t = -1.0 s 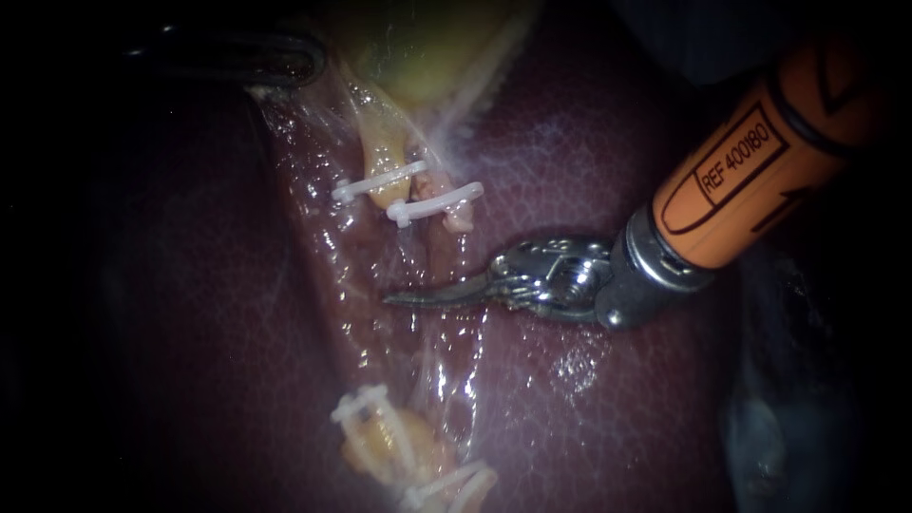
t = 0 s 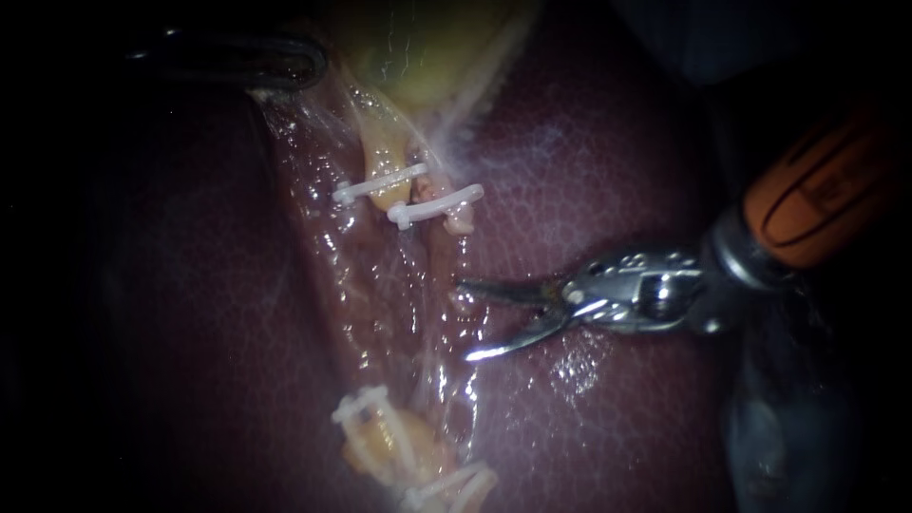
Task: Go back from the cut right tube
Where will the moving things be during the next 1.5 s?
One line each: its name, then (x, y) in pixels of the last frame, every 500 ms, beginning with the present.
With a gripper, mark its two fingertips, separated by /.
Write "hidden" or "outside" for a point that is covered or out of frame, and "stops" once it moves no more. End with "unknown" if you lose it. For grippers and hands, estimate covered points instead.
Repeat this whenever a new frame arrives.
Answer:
yellow-green gallbladder: (416, 60) (417, 61) (424, 71) (430, 80)
left gripper: (325, 60)/(319, 73) (328, 61)/(322, 74) (358, 93)/(351, 106) (392, 130)/(385, 144)
right gripper: (457, 285)/(466, 358) (551, 257)/(553, 344) (577, 245)/(573, 334) (581, 242)/(579, 333)

